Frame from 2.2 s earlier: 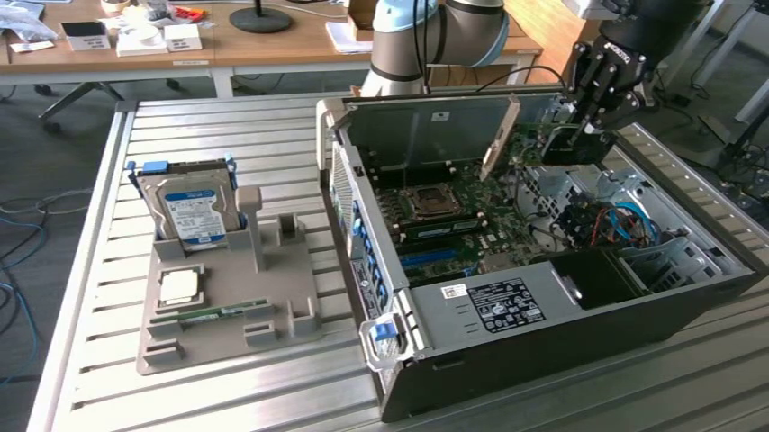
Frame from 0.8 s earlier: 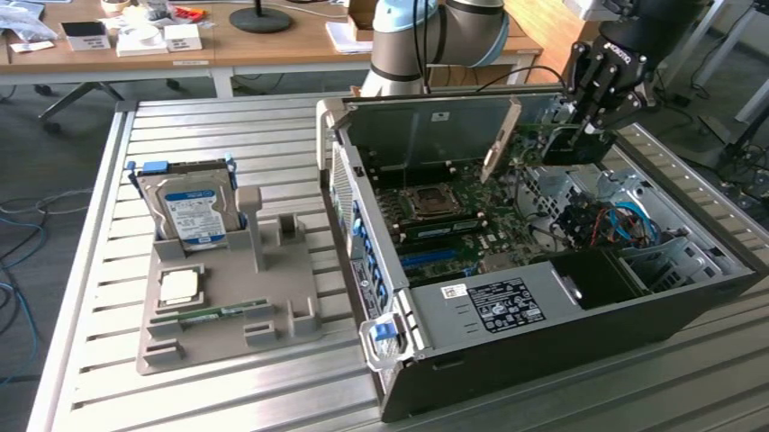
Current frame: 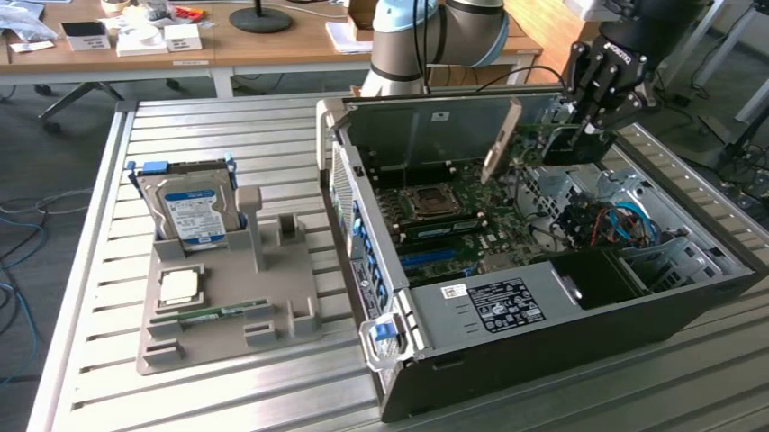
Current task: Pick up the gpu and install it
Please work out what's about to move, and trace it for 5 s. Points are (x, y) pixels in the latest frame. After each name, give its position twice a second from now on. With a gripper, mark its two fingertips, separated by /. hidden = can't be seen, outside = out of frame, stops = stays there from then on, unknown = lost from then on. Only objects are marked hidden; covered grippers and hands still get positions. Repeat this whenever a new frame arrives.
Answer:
green graphics card: (548, 143) (547, 143) (547, 144) (546, 144) (546, 145) (546, 145) (543, 146) (541, 147) (539, 147) (533, 148) (530, 149)
gripper: (571, 134)/(578, 142) (570, 134)/(578, 142) (572, 133)/(579, 142) (568, 134)/(575, 143) (568, 134)/(575, 143) (568, 134)/(575, 143) (566, 134)/(573, 143) (563, 135)/(571, 144) (560, 135)/(567, 144) (552, 136)/(559, 145) (551, 137)/(558, 146)

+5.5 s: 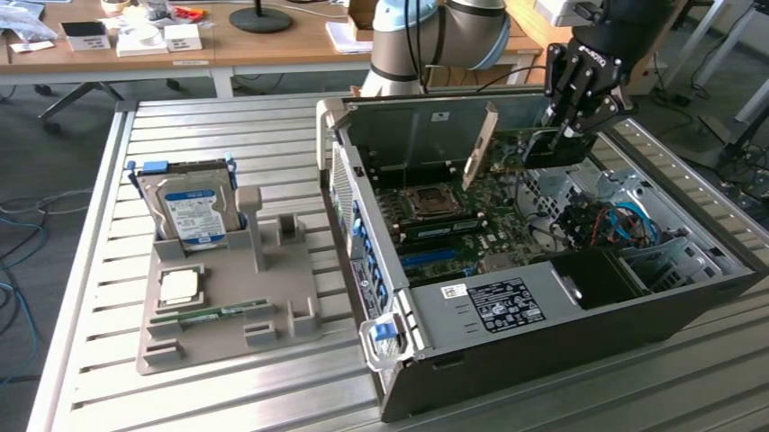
green graphics card: (530, 149) (530, 149) (526, 151) (524, 152) (522, 153) (521, 154) (521, 155) (520, 158) (519, 161) stops
gripper: (551, 137)/(558, 146) (550, 137)/(557, 146) (546, 137)/(553, 146) (546, 137)/(553, 147) (544, 140)/(551, 150) (544, 141)/(551, 151) (543, 142)/(550, 151) (542, 146)/(548, 155) (540, 150)/(546, 159) stops

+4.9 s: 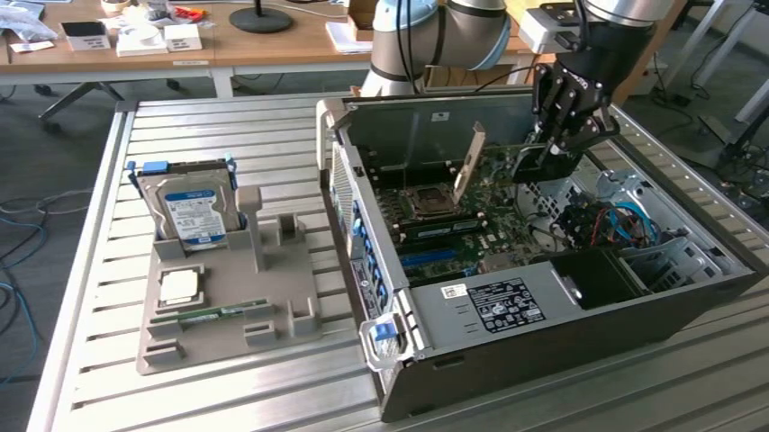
green graphics card: (518, 166) (518, 166) (518, 166) (515, 166) (511, 168) (506, 172) (501, 176) (497, 179) (496, 181) (493, 186) (489, 190)
gripper: (538, 153)/(545, 162) (538, 153)/(545, 162) (538, 153)/(545, 162) (536, 153)/(543, 162) (531, 154)/(538, 163) (525, 158)/(531, 168) (520, 164)/(526, 173) (518, 167)/(524, 176) (517, 167)/(523, 177) (514, 173)/(520, 182) (510, 178)/(515, 188)

